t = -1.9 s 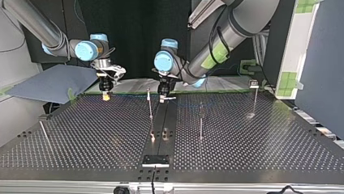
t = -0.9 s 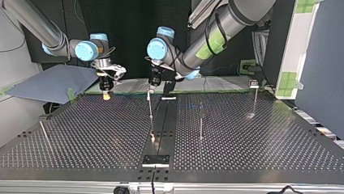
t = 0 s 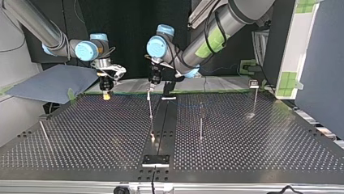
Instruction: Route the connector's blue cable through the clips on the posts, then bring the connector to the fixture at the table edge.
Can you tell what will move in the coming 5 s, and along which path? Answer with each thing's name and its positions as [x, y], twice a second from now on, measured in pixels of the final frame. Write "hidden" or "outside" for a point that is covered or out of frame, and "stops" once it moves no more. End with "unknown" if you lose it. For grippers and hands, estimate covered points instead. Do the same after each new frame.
thin blue cable: [178, 101] [178, 101] [178, 101] [178, 101] [178, 101] [178, 101] [178, 101] [178, 101] [178, 100] [174, 98] [169, 96]
small cable connector: [108, 98] [108, 98] [108, 97] [108, 97] [109, 97] [109, 96] [110, 96] [110, 96] [109, 96] [98, 99] [83, 103]
robot's left gripper: [153, 88] [153, 87] [155, 85] [154, 79] [157, 71] [165, 60] [171, 51] [179, 41] [185, 31] [187, 28] [191, 30]
robot's right gripper: [108, 96] [108, 96] [109, 95] [109, 95] [109, 94] [110, 94] [110, 94] [110, 94] [110, 94] [100, 97] [82, 103]

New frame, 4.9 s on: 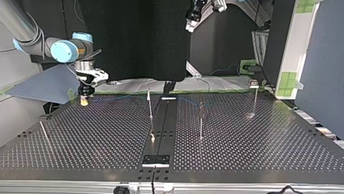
thin blue cable: [171, 96] [163, 95] [156, 95] [153, 94] stops
small cable connector: [87, 103] [68, 105] [50, 106] [45, 109] [41, 111] [41, 113] [43, 115] [45, 116] stops
robot's left gripper: [189, 30] [195, 33] [194, 35] [194, 36] stops
robot's right gripper: [87, 101] [63, 107] [50, 104] [46, 107] [41, 108] [40, 111] [43, 112] [45, 114] stops

